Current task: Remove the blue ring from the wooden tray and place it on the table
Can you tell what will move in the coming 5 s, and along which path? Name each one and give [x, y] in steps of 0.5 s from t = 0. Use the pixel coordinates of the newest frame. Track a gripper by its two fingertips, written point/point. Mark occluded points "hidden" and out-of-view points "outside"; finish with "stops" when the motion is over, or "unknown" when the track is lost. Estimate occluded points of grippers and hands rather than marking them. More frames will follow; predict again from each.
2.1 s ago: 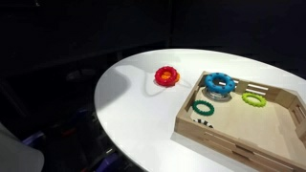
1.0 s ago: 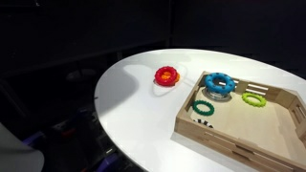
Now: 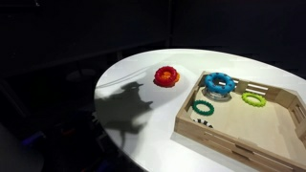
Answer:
gripper: outside outside/[184, 2] [208, 0]/[187, 2] [214, 3]/[194, 3] [236, 25]/[216, 20] [239, 48]/[221, 41] [244, 63]/[226, 55] [238, 71]/[221, 63] [230, 72]/[215, 64] [226, 76]/[212, 68] [224, 80]/[211, 72]

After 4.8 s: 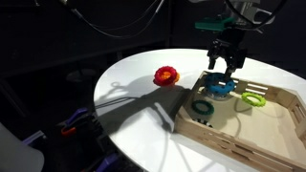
blue ring: [219, 83] [220, 83] [221, 83] [222, 84] [224, 83] [224, 77] [217, 63] [200, 61] [190, 65] [189, 71] [192, 75]
clear ring with beads: [218, 93] [218, 93] [219, 93] [220, 94] [223, 93] stops
dark green ring: [203, 107] [203, 107] [204, 107] [204, 108] [210, 108] stops
black and white striped ring: [202, 127] [202, 127] [203, 127] [204, 127] [215, 128] stops
gripper: [225, 78]/[211, 70] [224, 80]/[211, 72] [223, 80]/[212, 73] [222, 78]/[213, 73] [221, 77]/[217, 74] [221, 72]/[216, 69] [215, 56]/[211, 54] [196, 56]/[192, 54] [185, 60]/[181, 58] [183, 63]/[175, 59] [186, 60]/[174, 55]

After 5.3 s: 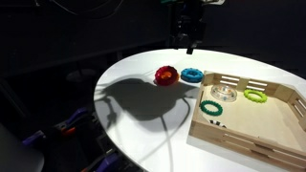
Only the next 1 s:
gripper: [189, 54]/[176, 50] [196, 31]/[182, 29] outside

